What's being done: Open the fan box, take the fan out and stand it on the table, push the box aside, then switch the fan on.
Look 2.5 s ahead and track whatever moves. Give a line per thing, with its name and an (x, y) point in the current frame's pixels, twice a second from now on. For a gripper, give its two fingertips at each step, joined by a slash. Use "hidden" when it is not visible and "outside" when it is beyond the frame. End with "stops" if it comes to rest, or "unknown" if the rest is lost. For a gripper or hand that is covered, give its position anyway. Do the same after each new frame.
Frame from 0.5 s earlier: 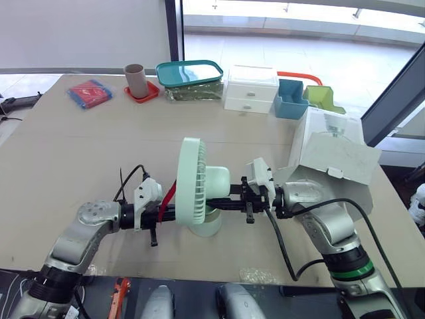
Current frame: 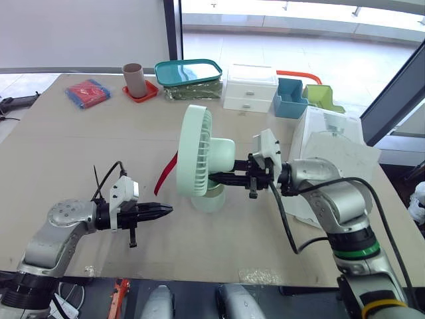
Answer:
mint green desk fan: (203, 156) (195, 145) (186, 150) stops
left gripper: (173, 210)/(172, 207) (178, 211)/(177, 208) (182, 205)/(181, 203) (181, 203)/(180, 201) (180, 202)/(179, 199) (179, 200)/(178, 197)
right gripper: (209, 177)/(210, 167) (201, 163)/(203, 156) (192, 166)/(194, 158) (193, 169)/(194, 156) (195, 172)/(195, 153) (196, 175)/(195, 151)

